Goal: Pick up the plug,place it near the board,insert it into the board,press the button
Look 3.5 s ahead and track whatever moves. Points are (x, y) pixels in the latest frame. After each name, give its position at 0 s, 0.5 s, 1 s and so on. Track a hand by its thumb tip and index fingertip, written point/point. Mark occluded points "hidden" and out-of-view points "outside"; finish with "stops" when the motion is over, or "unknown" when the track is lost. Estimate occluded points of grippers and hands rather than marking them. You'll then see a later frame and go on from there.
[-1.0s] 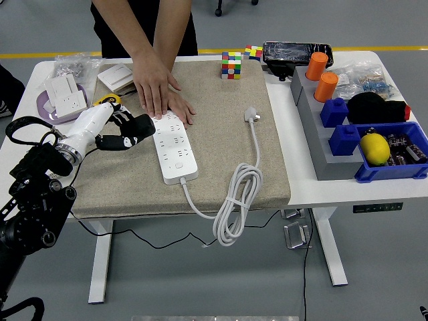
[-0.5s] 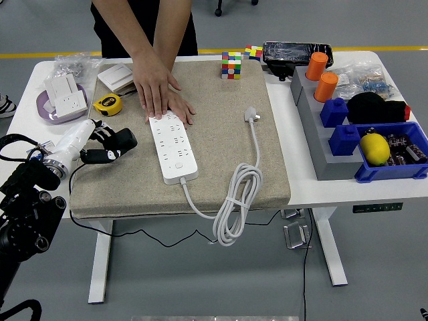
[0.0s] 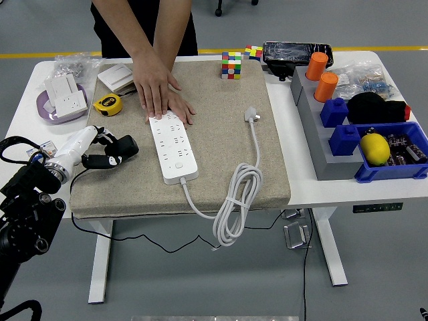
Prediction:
left robot hand: (126, 158)/(116, 140) (129, 145)/(115, 115) (119, 104)/(115, 98) (85, 91)/(110, 97) (75, 108)/(107, 115) (90, 115)/(105, 124) (94, 117)/(101, 121) (91, 116)/(103, 114)

